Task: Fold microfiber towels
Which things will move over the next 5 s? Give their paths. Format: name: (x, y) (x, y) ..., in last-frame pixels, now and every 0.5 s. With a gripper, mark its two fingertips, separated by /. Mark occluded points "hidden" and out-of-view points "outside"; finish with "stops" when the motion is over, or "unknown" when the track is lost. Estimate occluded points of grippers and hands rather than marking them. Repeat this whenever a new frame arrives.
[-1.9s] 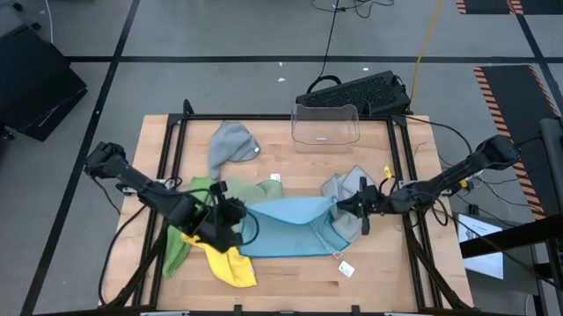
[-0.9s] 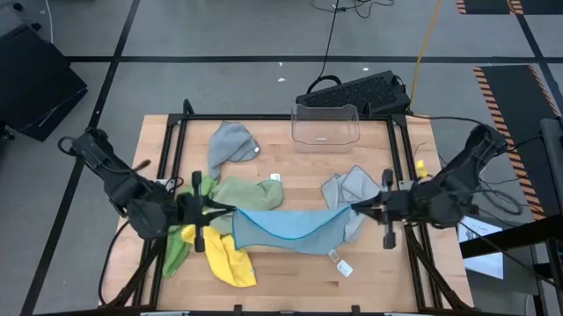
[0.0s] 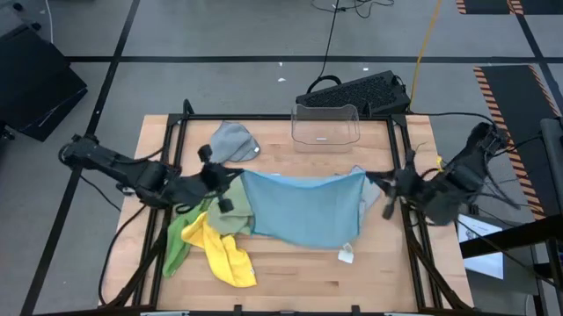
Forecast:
robot's left gripper: (245, 169)/(245, 170) (251, 188)/(251, 188) (250, 202)/(250, 203) (256, 185)/(256, 185) (255, 172)/(255, 172) (255, 188)/(255, 188) (258, 197)/(259, 197) (259, 198)/(259, 199) (259, 201)/(259, 202) (259, 206)/(259, 207) (259, 208)/(260, 210)
robot's right gripper: (365, 172)/(365, 172) (348, 188)/(348, 188) (349, 207)/(349, 207) (350, 185)/(350, 185) (354, 177)/(354, 177) (353, 194)/(353, 194) (353, 194)/(353, 194) (352, 202)/(352, 202) (352, 211)/(352, 210) (350, 217)/(350, 216) (351, 223)/(352, 218)

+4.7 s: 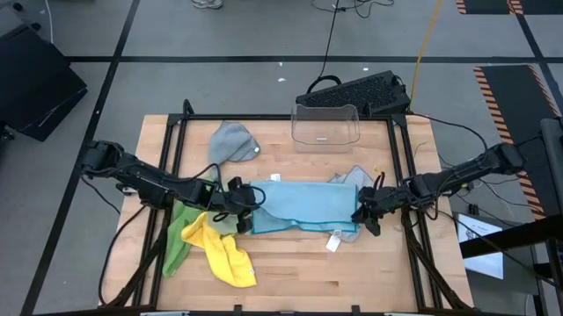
robot's left gripper: (259, 206)/(259, 208) (259, 209)/(259, 210) (258, 215)/(258, 216) (254, 217)/(254, 227) (252, 216)/(250, 223) (254, 219)/(254, 219) (260, 228)/(260, 228) (254, 226)/(253, 231) (257, 197)/(259, 208) (255, 189)/(257, 198) (257, 189)/(257, 190)
robot's right gripper: (351, 221)/(352, 218) (351, 222)/(351, 217) (352, 222)/(352, 218) (350, 219)/(350, 215) (348, 219)/(348, 215) (350, 220)/(350, 216) (347, 220)/(347, 216) (347, 222)/(347, 218) (343, 217)/(343, 213) (334, 211)/(334, 206) (327, 215)/(327, 211)

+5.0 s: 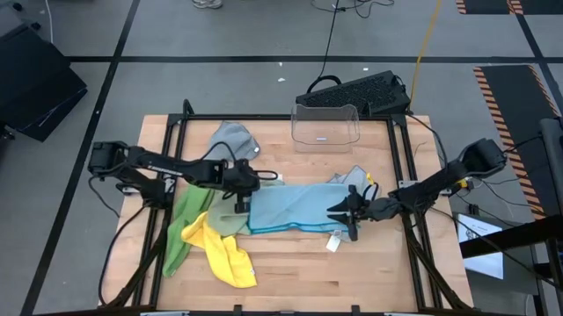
robot's left gripper: (257, 189)/(257, 190) (251, 183)/(251, 183) (252, 186)/(252, 187) (255, 192)/(255, 194) (261, 189)/(261, 191) (261, 189)/(261, 191) (261, 192)/(261, 194) (256, 191)/(257, 198) (241, 191)/(244, 201) (243, 184)/(247, 193) (253, 190)/(254, 199)
robot's right gripper: (327, 215)/(327, 211) (332, 220)/(333, 216) (337, 224)/(337, 223) (338, 195)/(342, 187) (319, 189)/(322, 179) (272, 194)/(274, 183) (265, 194)/(266, 186) (267, 198)/(267, 190) (264, 196)/(265, 187) (268, 198)/(268, 189) (272, 216)/(271, 207)

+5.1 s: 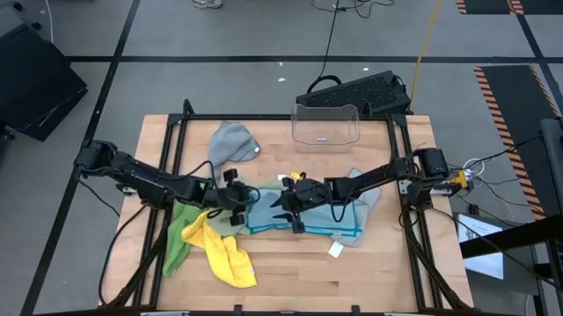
light blue towel: (301, 211) (301, 211) (301, 211) (302, 212) (302, 212) (304, 212) (305, 212) (306, 212) (303, 213) (295, 218) (286, 222)
robot's left gripper: (253, 192)/(254, 201) (255, 195)/(256, 204) (259, 196)/(260, 206) (261, 200)/(261, 209) (265, 200)/(265, 209) (257, 202)/(260, 212) (259, 212)/(263, 228) (259, 216)/(260, 222) (262, 212)/(262, 212) (261, 210)/(260, 211) (265, 205)/(265, 205)
robot's right gripper: (272, 216)/(271, 207) (265, 203)/(264, 193) (264, 199)/(261, 188) (260, 205)/(257, 195) (261, 205)/(260, 203) (264, 198)/(263, 198) (263, 197)/(263, 197) (267, 194)/(267, 194) (278, 198)/(278, 198) (299, 221)/(299, 221) (302, 227)/(302, 227)

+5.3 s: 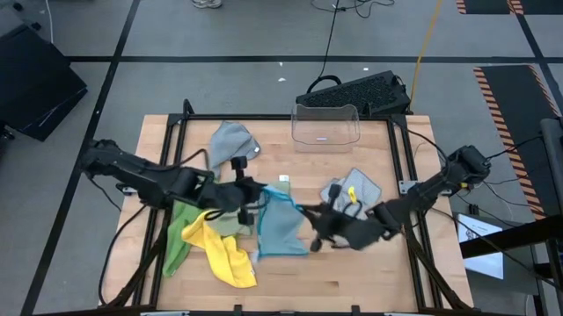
light blue towel: (281, 225) (286, 215) (292, 205) (296, 201) (296, 205) (296, 210) stops
robot's left gripper: (268, 186)/(268, 186) (267, 167)/(267, 168) (271, 168)/(271, 168) (275, 166)/(276, 166) (279, 179)/(279, 180) (279, 196)/(279, 196) (279, 200)/(279, 200) (279, 207)/(279, 208) (280, 211)/(280, 212) (282, 200)/(282, 201) (283, 197)/(283, 198)
robot's right gripper: (297, 204)/(297, 204) (305, 179)/(305, 178) (311, 168)/(311, 168) (313, 162)/(313, 162) (314, 169)/(314, 169) (315, 191)/(315, 191) (313, 200)/(313, 199) (311, 208)/(311, 208) (312, 211)/(312, 210) (312, 196)/(312, 196) (314, 190)/(314, 190)

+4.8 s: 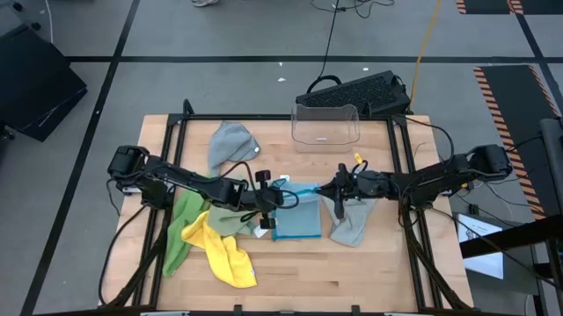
robot's left gripper: (283, 198)/(283, 199) (284, 186)/(284, 187) (279, 187)/(279, 188) (279, 202)/(279, 203) (280, 201)/(280, 202) (280, 209)/(280, 210) (282, 210)/(282, 210) (282, 212)/(282, 213) (282, 219)/(282, 220) (284, 222)/(283, 231) (288, 224)/(288, 233)
robot's right gripper: (315, 190)/(315, 190) (313, 184)/(313, 184) (313, 191)/(313, 190) (312, 201)/(312, 201) (313, 191)/(313, 190) (313, 201)/(313, 200) (316, 199)/(316, 198) (317, 205)/(317, 205) (319, 213)/(319, 207) (319, 213)/(318, 207) (319, 222)/(319, 215)

